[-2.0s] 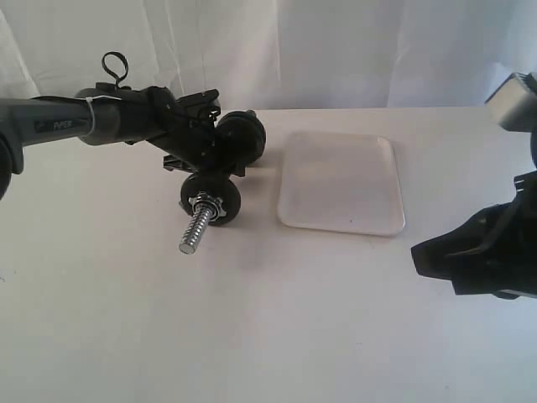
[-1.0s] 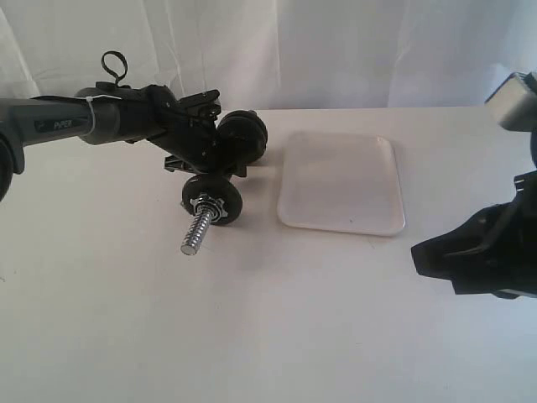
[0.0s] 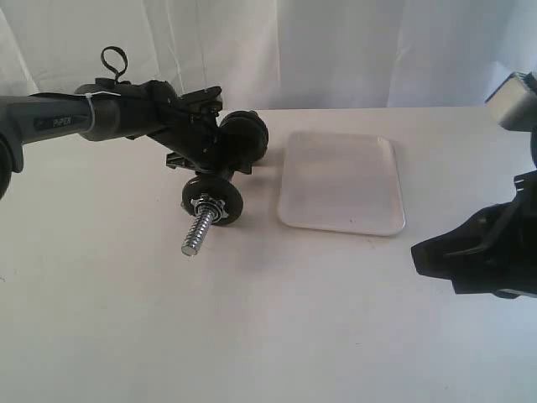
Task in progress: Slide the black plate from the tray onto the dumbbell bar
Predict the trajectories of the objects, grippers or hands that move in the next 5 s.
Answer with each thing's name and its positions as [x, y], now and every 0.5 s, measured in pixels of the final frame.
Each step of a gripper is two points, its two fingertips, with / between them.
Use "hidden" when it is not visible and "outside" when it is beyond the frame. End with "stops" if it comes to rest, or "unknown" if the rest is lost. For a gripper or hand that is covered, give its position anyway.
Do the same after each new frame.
dumbbell with black plates: [226, 175] [217, 173] [214, 173] [211, 172] stops
robot's left gripper: [232, 173]/[256, 166] [224, 176]/[261, 168] [217, 170]/[256, 165] [179, 145]/[222, 152] [92, 51]/[95, 51] outside outside outside outside stops
robot's right gripper: [415, 261]/[415, 261] [415, 261]/[415, 261] [415, 261]/[415, 261] [415, 258]/[416, 258] [422, 228]/[422, 228] [422, 228]/[422, 228] [422, 227]/[422, 227] [423, 225]/[423, 225] stops

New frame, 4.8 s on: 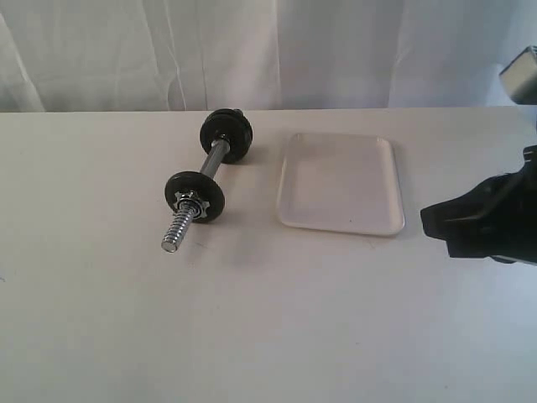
robot's right gripper: [424, 224]/[424, 224] [424, 224]/[424, 224] [424, 224]/[424, 224] [424, 224]/[424, 224] [424, 224]/[424, 224] outside outside [534, 317]/[534, 317] outside outside outside

